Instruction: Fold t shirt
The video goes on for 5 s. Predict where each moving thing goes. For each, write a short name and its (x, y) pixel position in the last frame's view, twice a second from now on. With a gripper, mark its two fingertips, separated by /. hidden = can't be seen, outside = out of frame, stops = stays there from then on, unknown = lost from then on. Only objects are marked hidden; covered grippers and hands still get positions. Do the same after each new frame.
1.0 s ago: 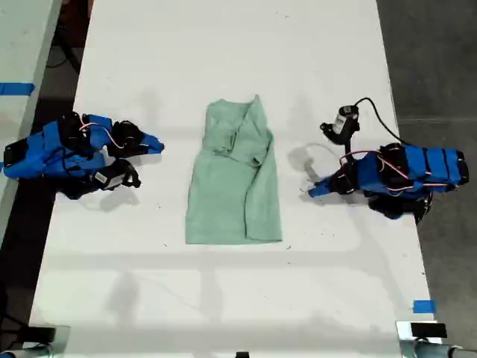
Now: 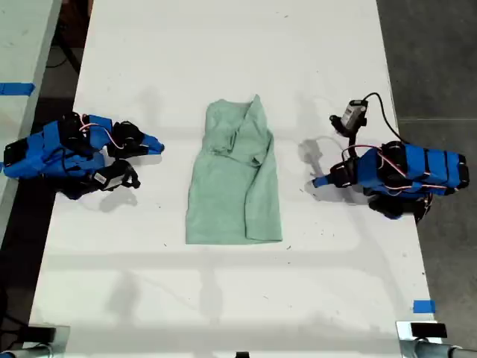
light green t-shirt: (234, 177) (234, 177) (234, 177) (234, 178) (233, 178) (233, 179) (235, 178) (239, 176) (242, 176) stops
robot's left gripper: (162, 153)/(162, 153) (164, 163)/(164, 163) (182, 186)/(185, 185) (188, 203)/(198, 202) (195, 209)/(202, 208) (192, 206)/(192, 206) (220, 191)/(220, 191) (228, 188)/(238, 187) (232, 192)/(242, 191) (236, 198)/(246, 197) (239, 193)/(249, 191)

